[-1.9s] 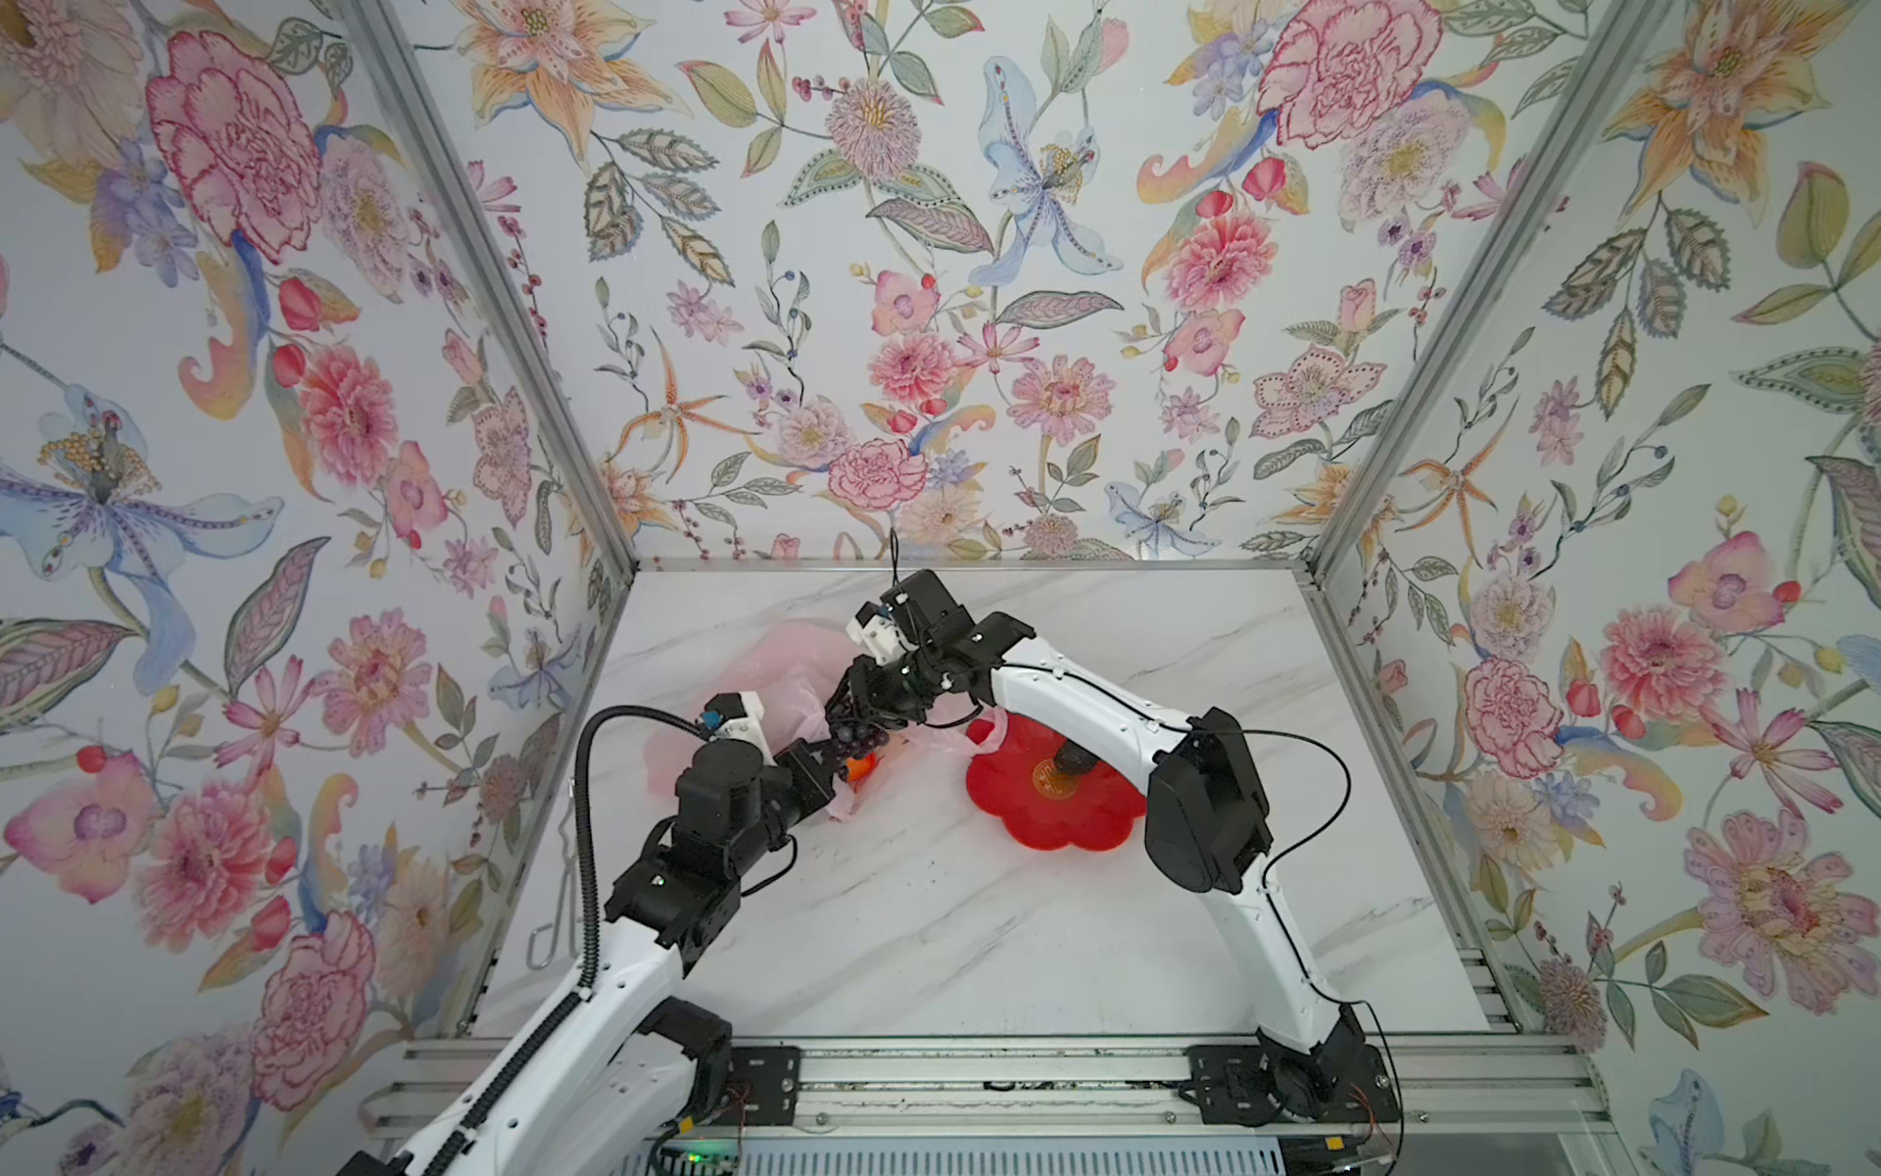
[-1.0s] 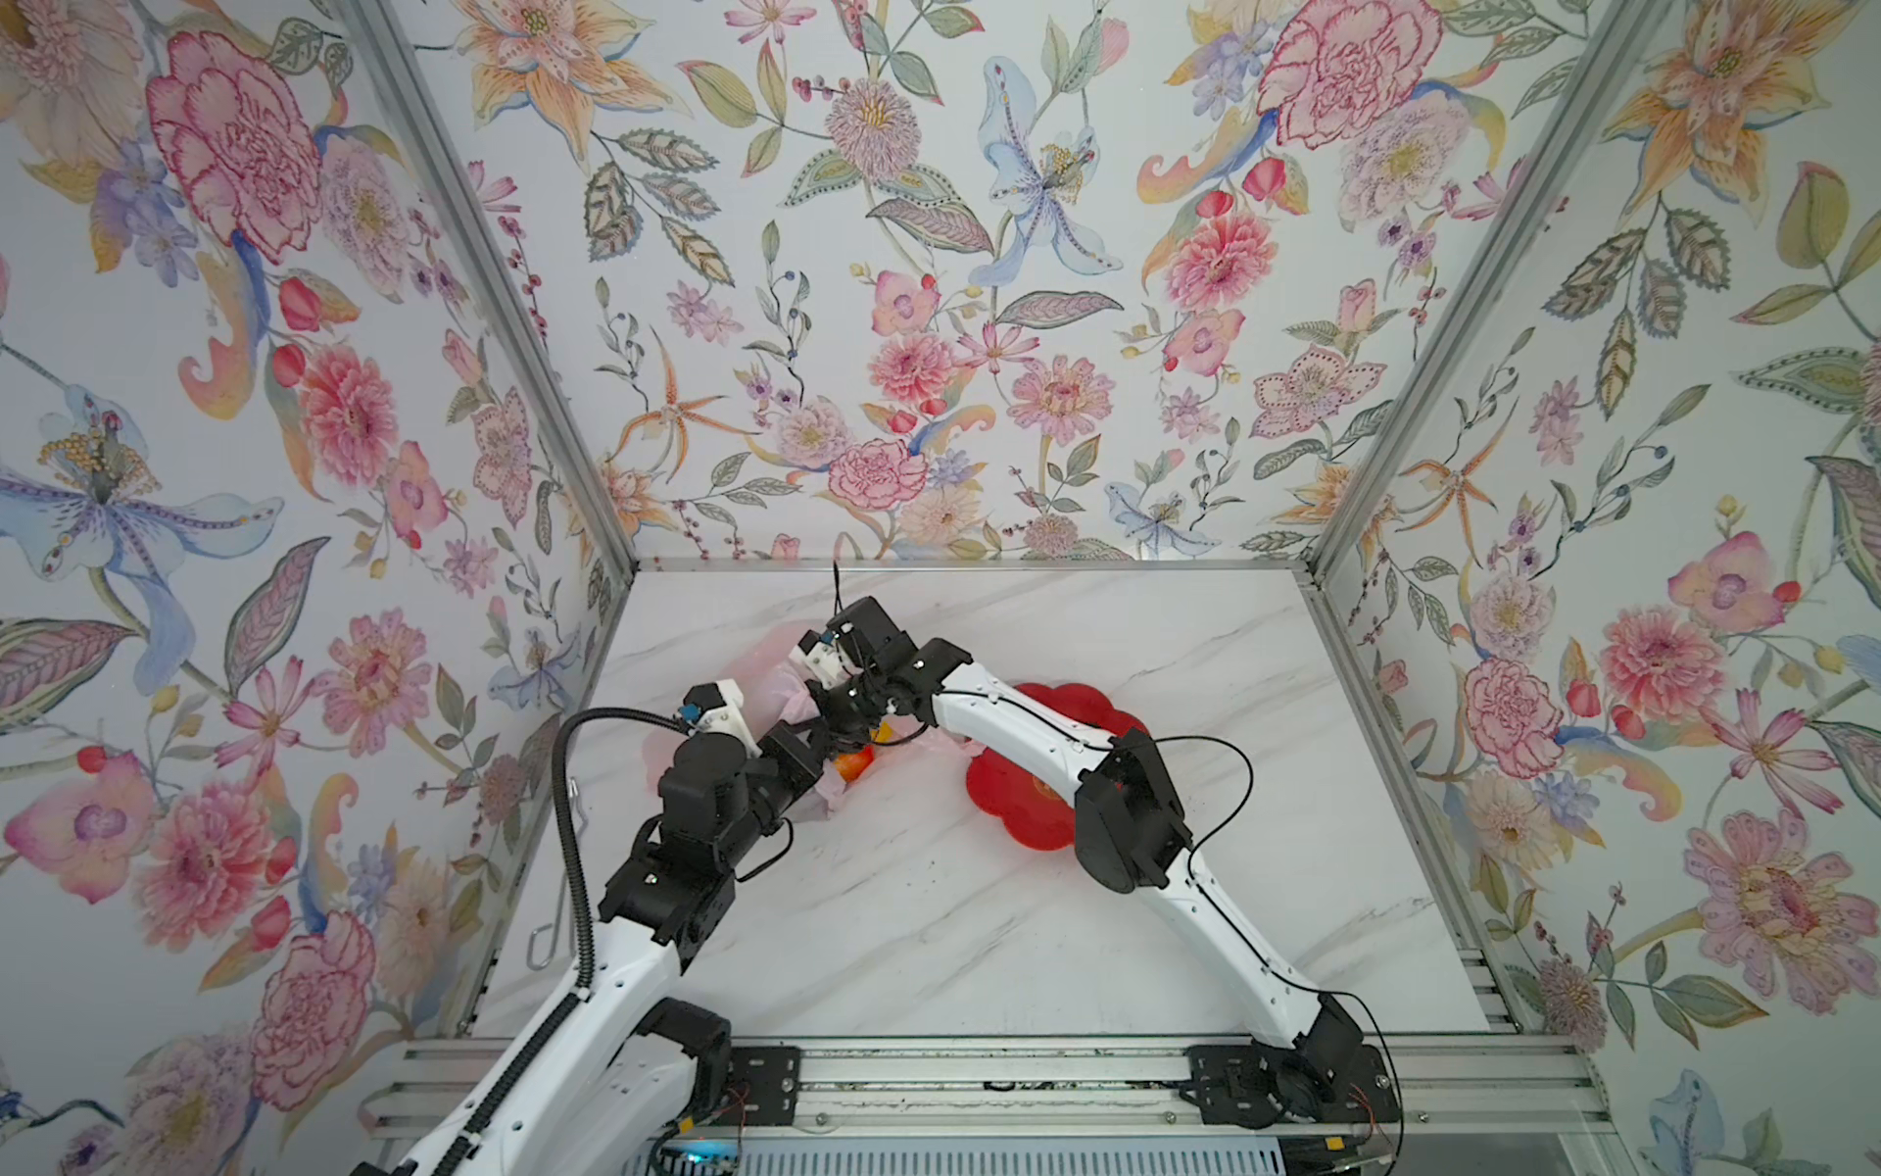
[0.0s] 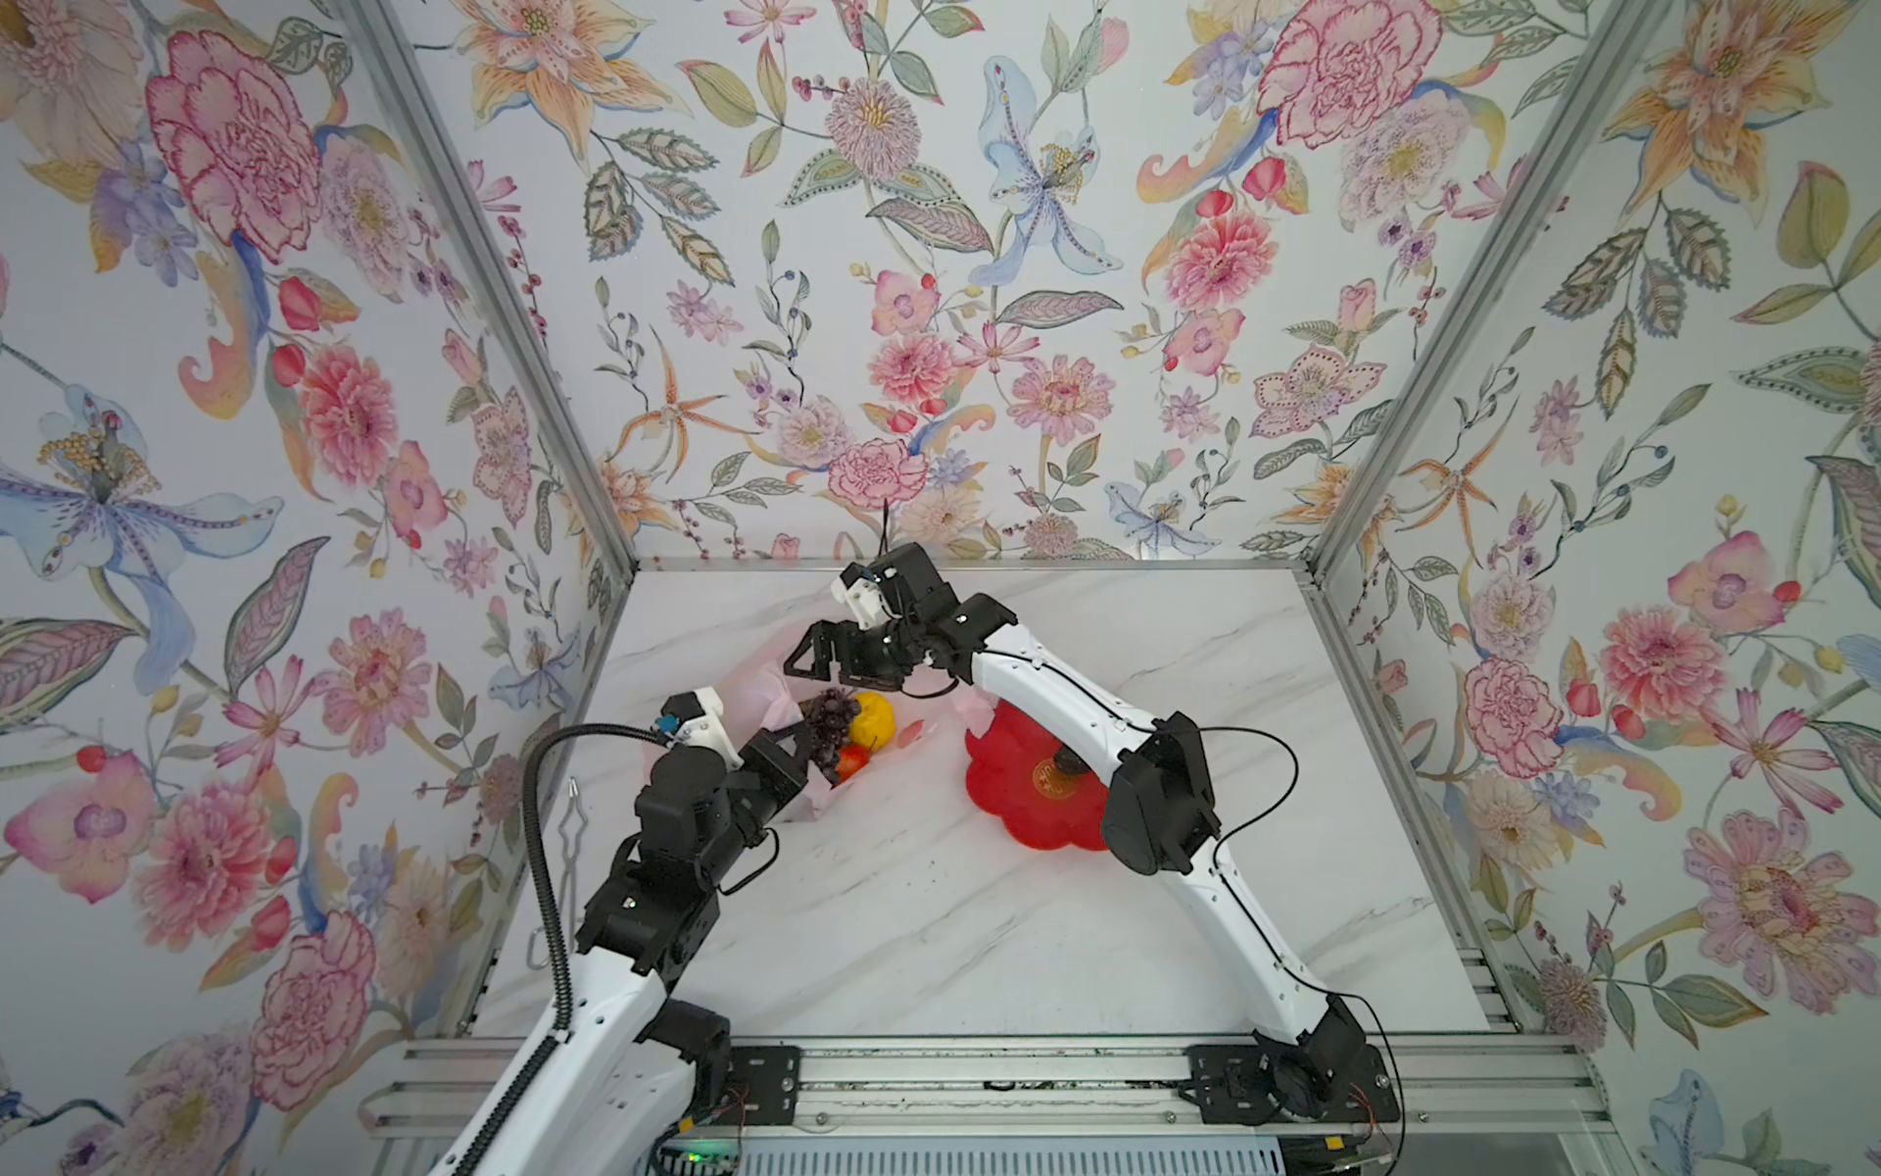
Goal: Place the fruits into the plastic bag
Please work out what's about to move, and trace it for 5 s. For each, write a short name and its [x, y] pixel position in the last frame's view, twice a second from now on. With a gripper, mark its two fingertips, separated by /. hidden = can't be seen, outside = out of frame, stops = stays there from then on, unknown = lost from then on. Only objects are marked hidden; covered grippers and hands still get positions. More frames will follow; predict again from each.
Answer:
dark avocado: [1082, 747] [1082, 747] [1082, 747] [1082, 747] [1082, 747] [1082, 747] [1082, 747] [1080, 745] [1079, 744] [1076, 721] [1040, 670]
robot's left gripper: [806, 727]/[807, 726] [806, 729]/[807, 727] [819, 710]/[821, 709] [828, 697]/[830, 696] [831, 698]/[832, 697] [826, 706]/[828, 705] stops
robot's right gripper: [786, 669]/[839, 679] [835, 603]/[885, 617] [827, 601]/[859, 622] [1033, 570]/[1076, 604] [1085, 727]/[1152, 749] [1059, 726]/[1129, 748] [1042, 730]/[1108, 753] [1051, 735]/[1095, 750] [1054, 746]/[1095, 757] [1057, 738]/[1090, 746] [1035, 650]/[1065, 661]

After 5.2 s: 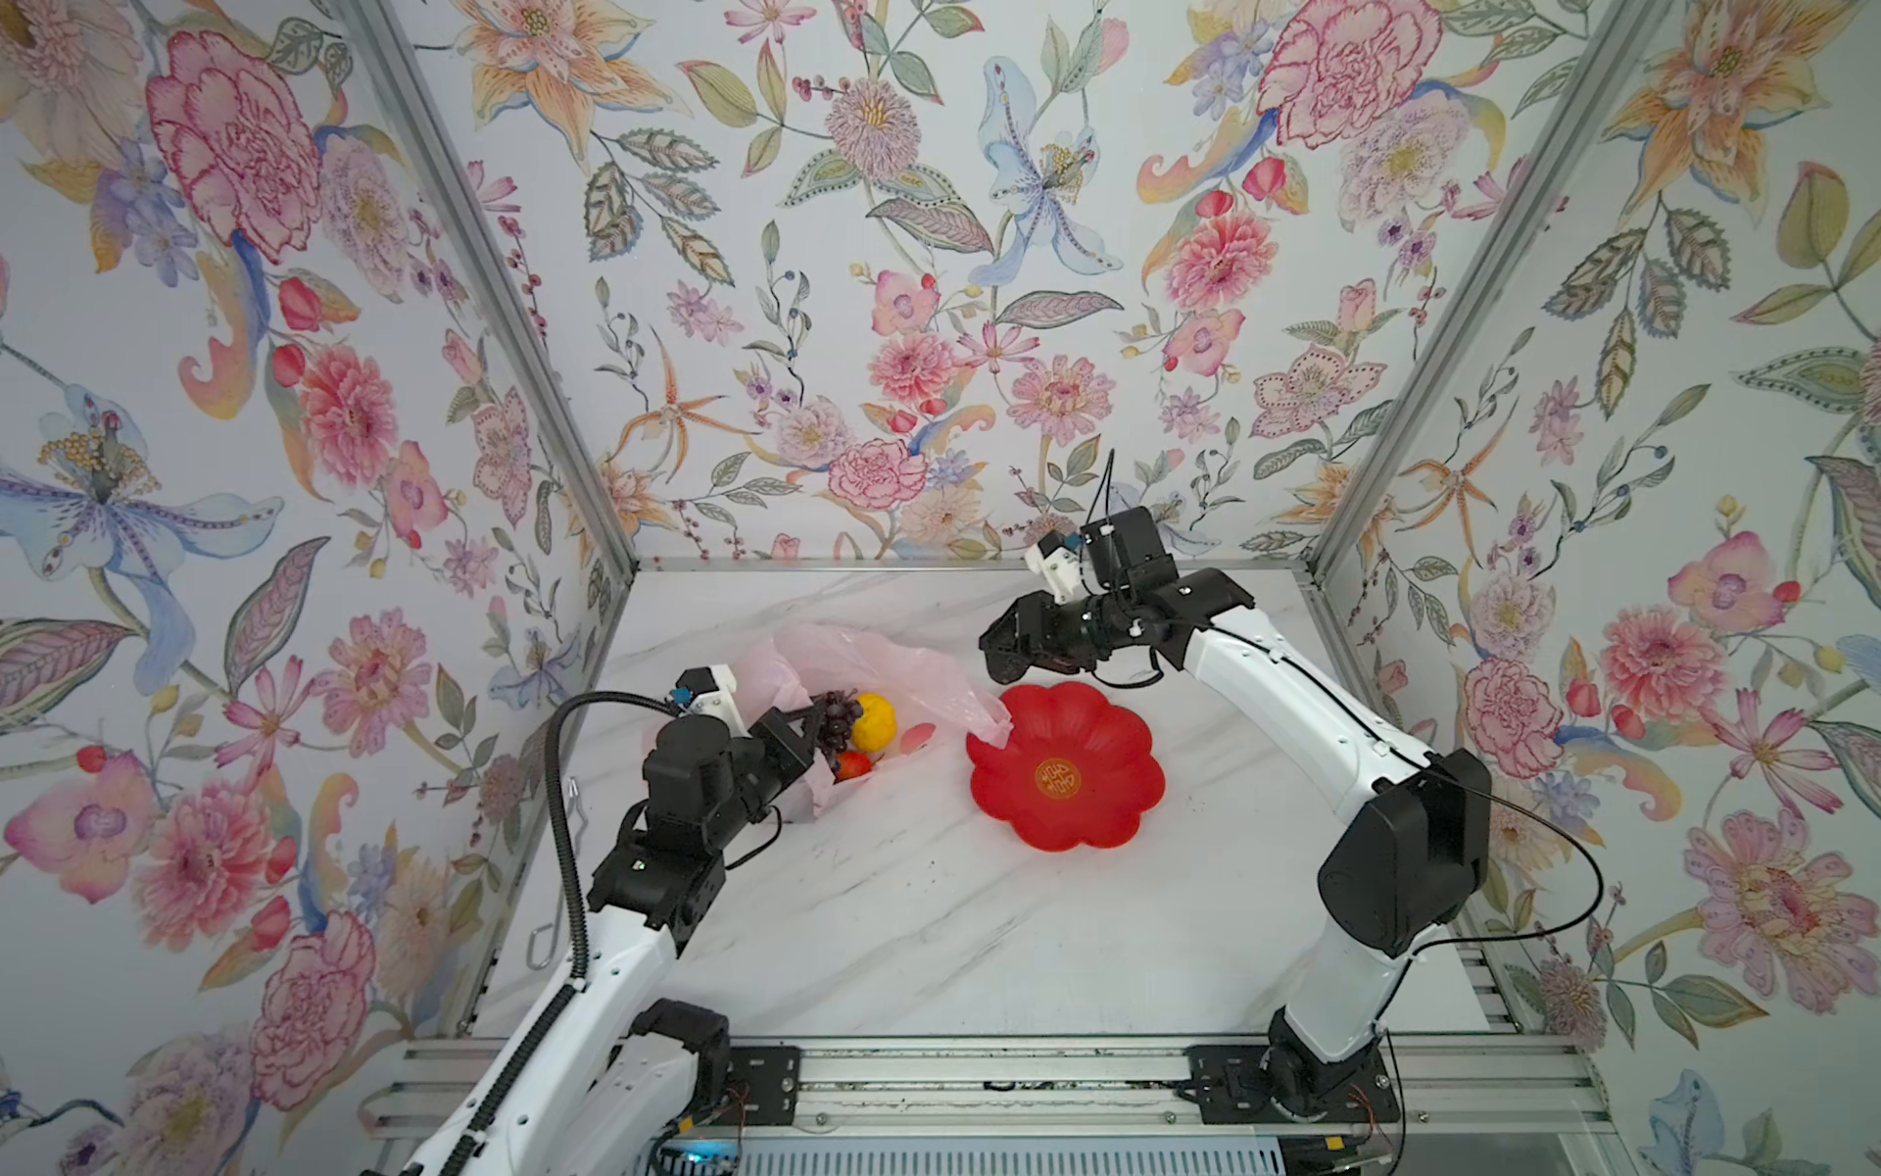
dark avocado: [1008, 653] [841, 714] [814, 729] [805, 738] [805, 738] [805, 738] [805, 726] [805, 720] [808, 717] [814, 714] hidden
robot's right gripper: [981, 645]/[1007, 655] [813, 728]/[837, 733] [760, 755]/[783, 764] [743, 770]/[770, 781] [731, 764]/[780, 786] [731, 764]/[780, 786] [766, 765]/[818, 781] [830, 704]/[886, 705] [831, 651]/[886, 637] [932, 694]/[987, 660] [938, 785]/[974, 739]

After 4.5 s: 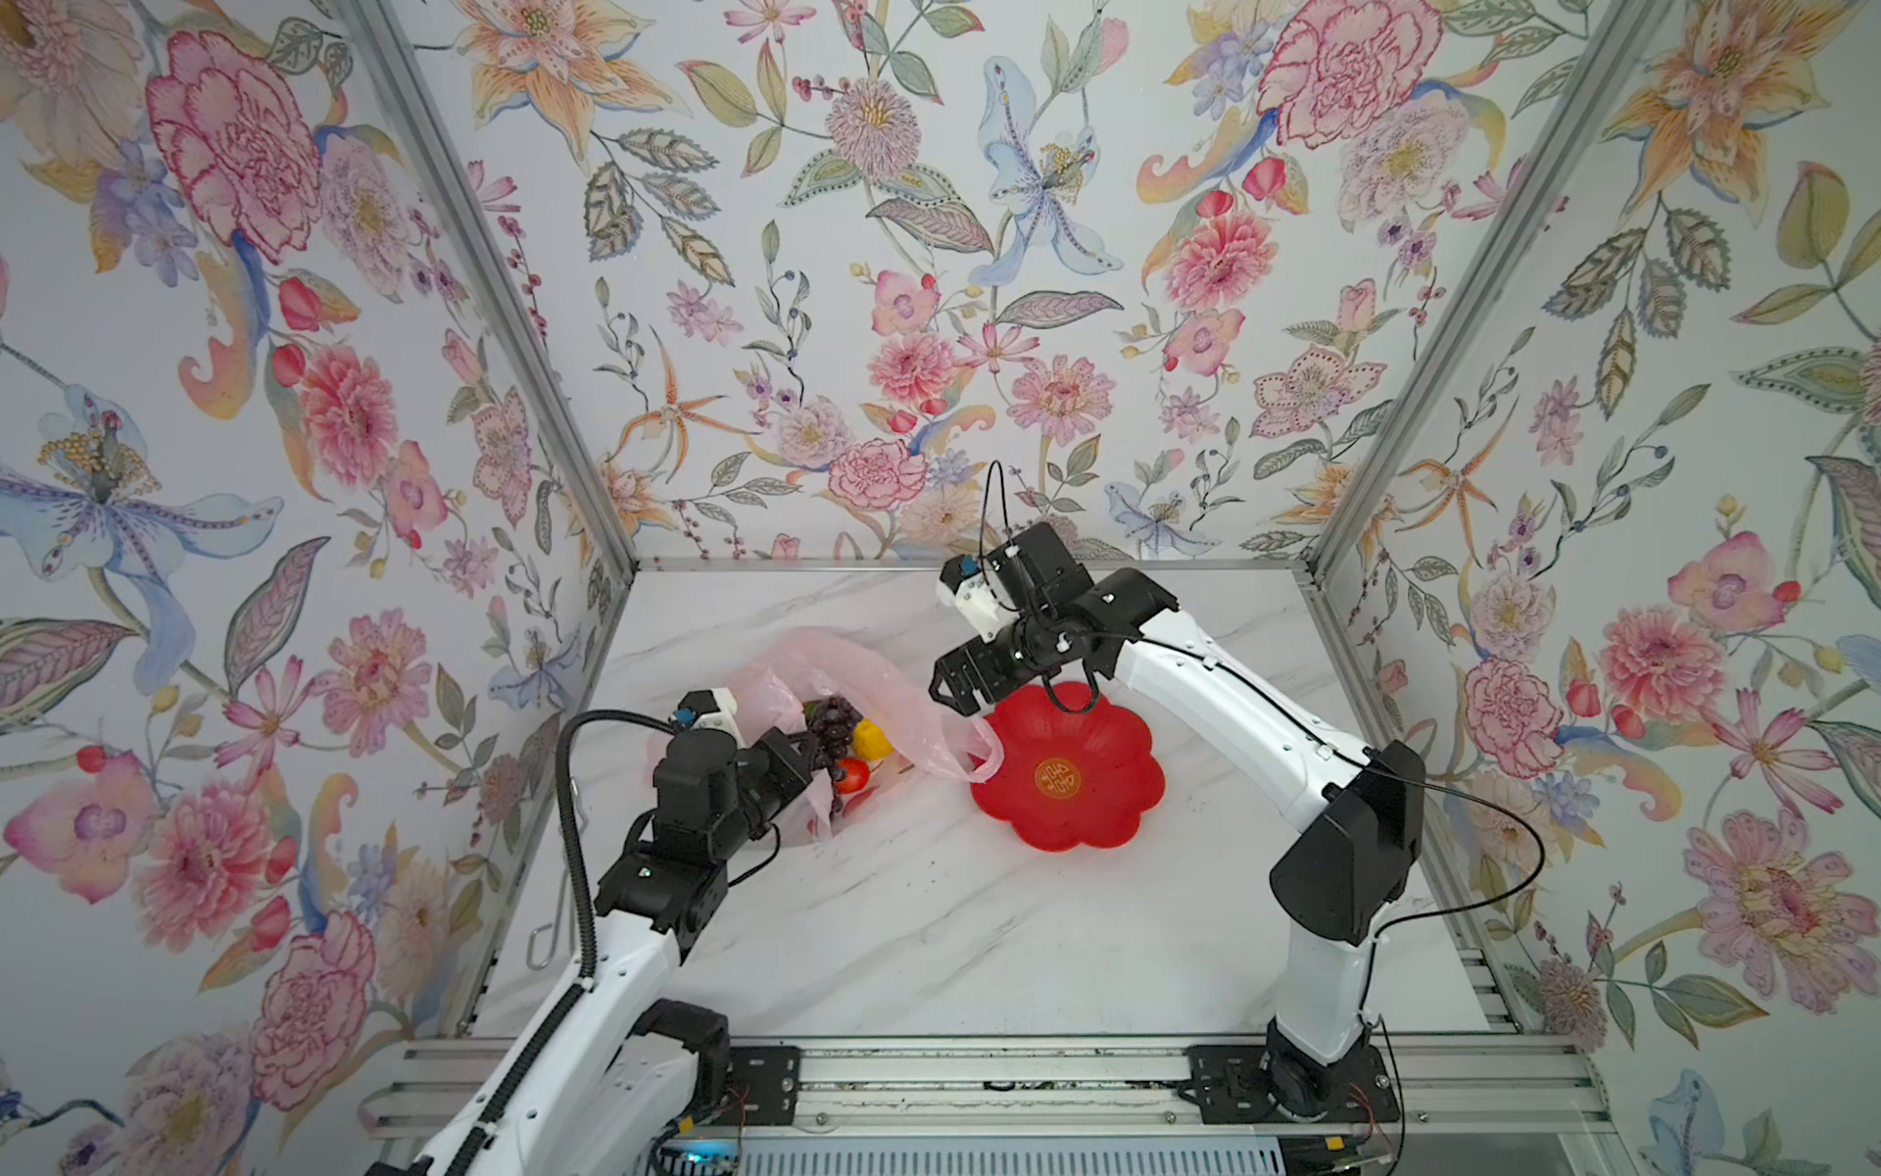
pink plastic bag: [817, 723] [817, 723] [817, 723] [818, 723] [819, 723] [822, 714] [816, 681] [840, 661] [832, 687] [843, 675] [861, 651]
dark purple grapes: [829, 738] [830, 740] [831, 742] [832, 743] [832, 741] [832, 739] [822, 714] [825, 699] [805, 706] [812, 698] [828, 684]
yellow fruit: [867, 738] [868, 738] [869, 738] [871, 736] [872, 731] [868, 727] [860, 679] hidden hidden hidden hidden
red-orange fruit: [846, 776] [846, 776] [846, 776] [847, 776] [849, 776] [847, 774] [849, 738] hidden hidden hidden hidden
robot's left gripper: [812, 737]/[813, 736] [813, 726]/[815, 724] [810, 725]/[811, 724] [806, 727]/[808, 725] [806, 726]/[807, 725] [804, 728]/[805, 726] [783, 697]/[784, 696] [722, 577]/[724, 575] [739, 556]/[741, 555] [761, 593]/[763, 592] [743, 515]/[745, 513]
robot's right gripper: [932, 694]/[987, 660] [938, 785]/[974, 739] [938, 796]/[964, 766] [953, 780]/[955, 778] [956, 769]/[957, 767] [919, 663]/[920, 664] [873, 537]/[874, 538] [884, 479]/[884, 480] [883, 523]/[884, 524] [882, 569]/[883, 570] [910, 487]/[911, 488]

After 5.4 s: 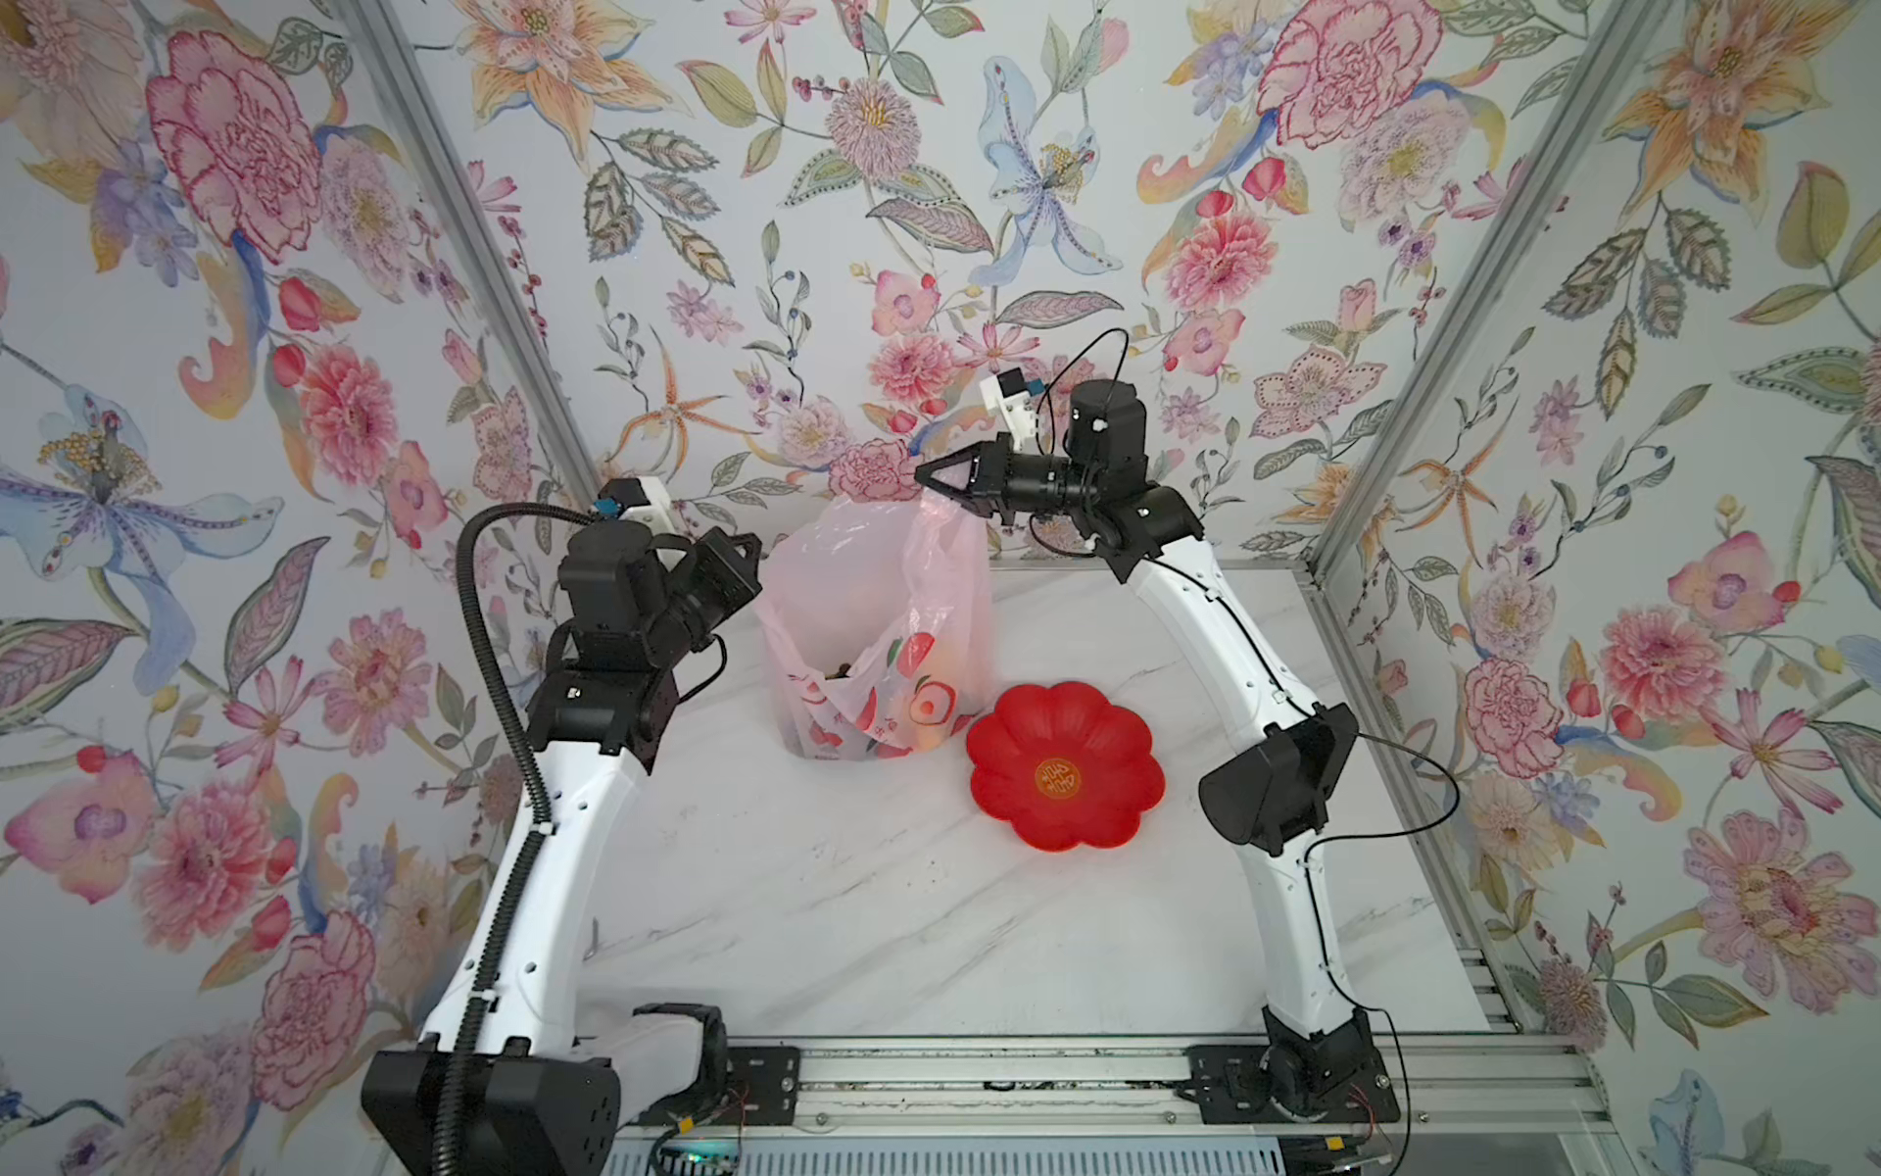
pink plastic bag: [876, 632] [899, 613] [930, 601] [953, 599] stops
dark purple grapes: [841, 673] hidden hidden hidden hidden [926, 641] stops
robot's left gripper: [754, 540]/[755, 538] [766, 520]/[768, 518] [838, 513]/[839, 511] [855, 504]/[863, 498] [827, 505]/[876, 473] [761, 507]/[822, 472] [747, 579]/[811, 547] [695, 630]/[768, 595] [649, 660]/[725, 620] [632, 667]/[709, 623] [583, 699]/[673, 658]
robot's right gripper: [917, 473]/[918, 474] [970, 450]/[970, 451] [994, 442]/[995, 443] [1046, 441]/[1050, 450] [1039, 435]/[1062, 470] [1080, 450]/[1113, 487] [1139, 510]/[1178, 555] [1201, 551]/[1244, 601] [1224, 565]/[1272, 604] [1212, 598]/[1276, 607] [1244, 640]/[1318, 652]

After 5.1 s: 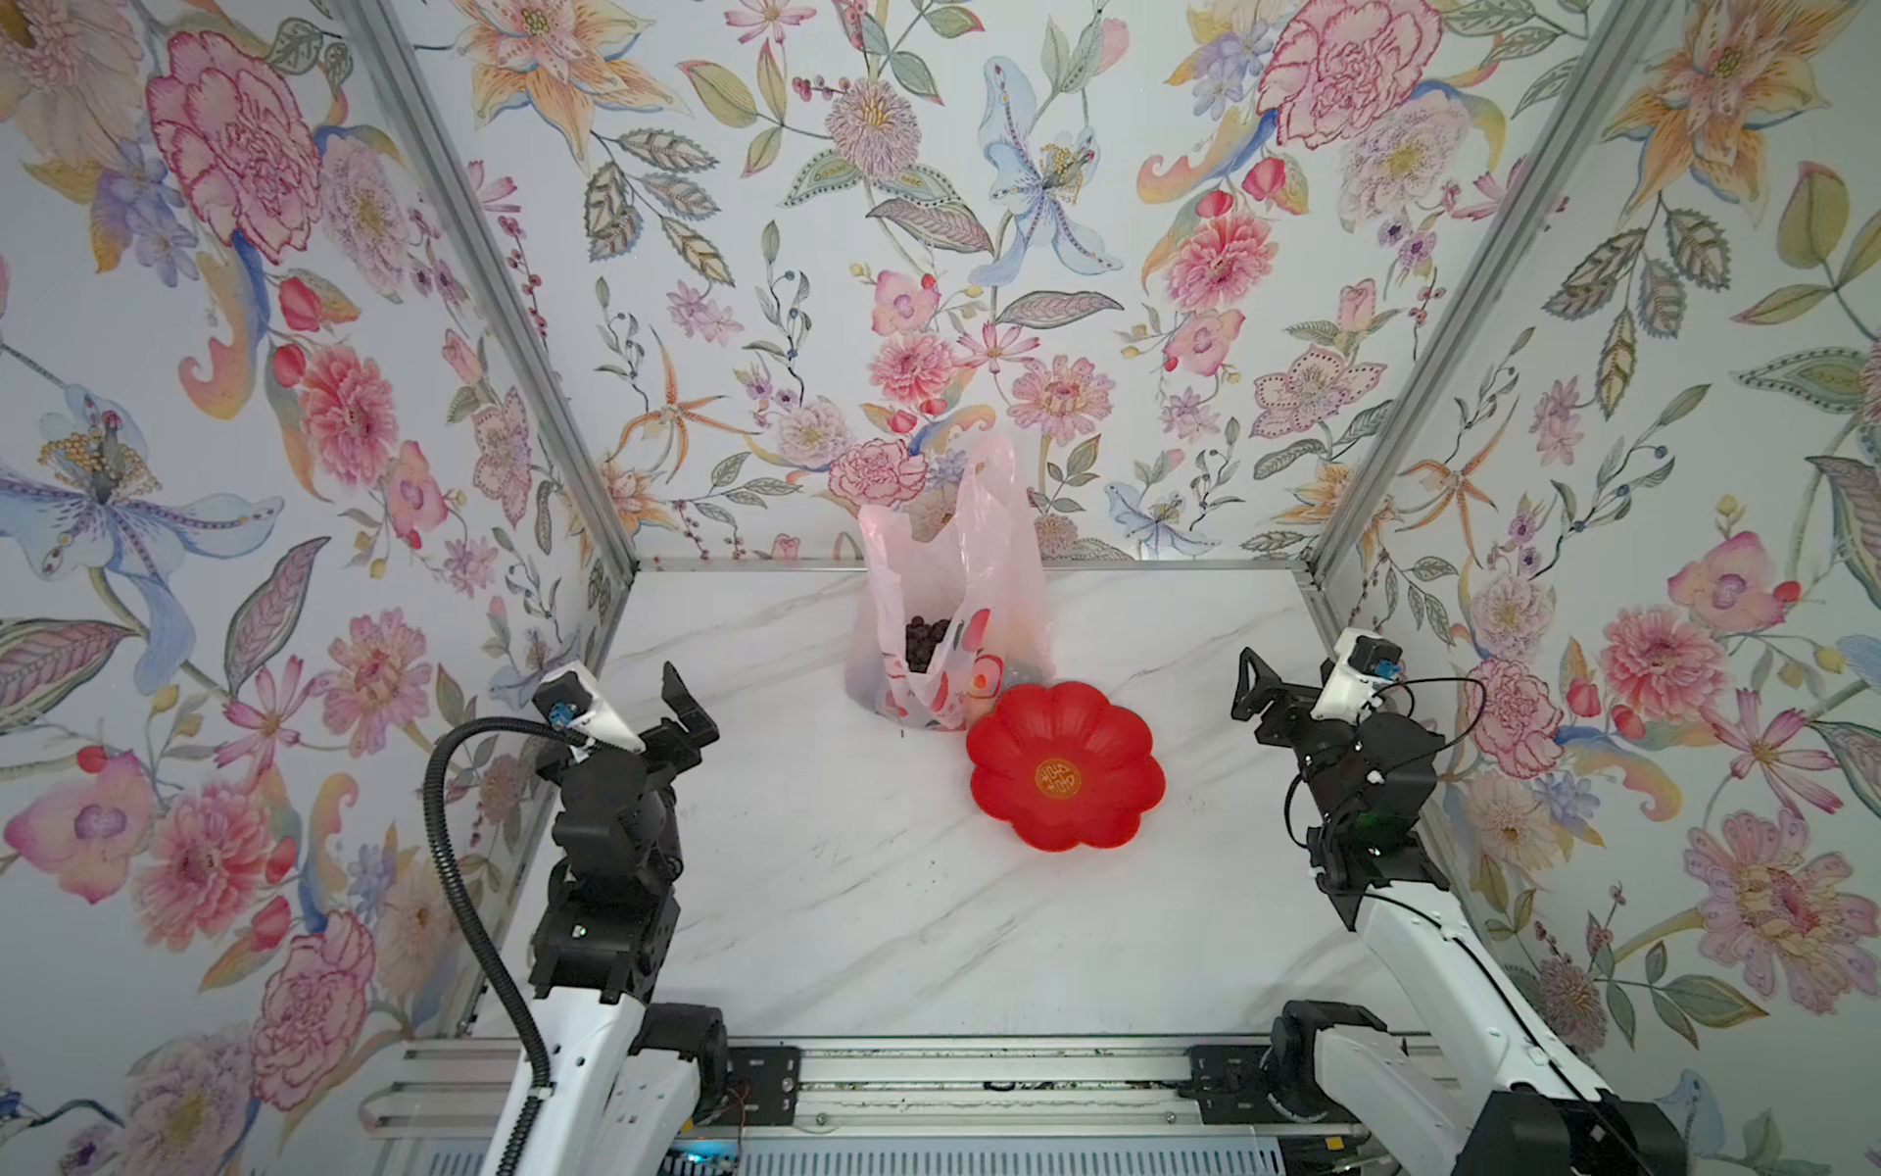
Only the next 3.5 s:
robot's left gripper: [579, 708]/[670, 667] [592, 738]/[681, 699] [606, 752]/[690, 715] [609, 746]/[692, 712] [621, 745]/[700, 715] [646, 725]/[725, 707] stops
robot's right gripper: [1246, 652]/[1321, 664] [1241, 725]/[1316, 739] [1225, 732]/[1296, 742] [1211, 741]/[1282, 745] [1191, 719]/[1262, 718] stops

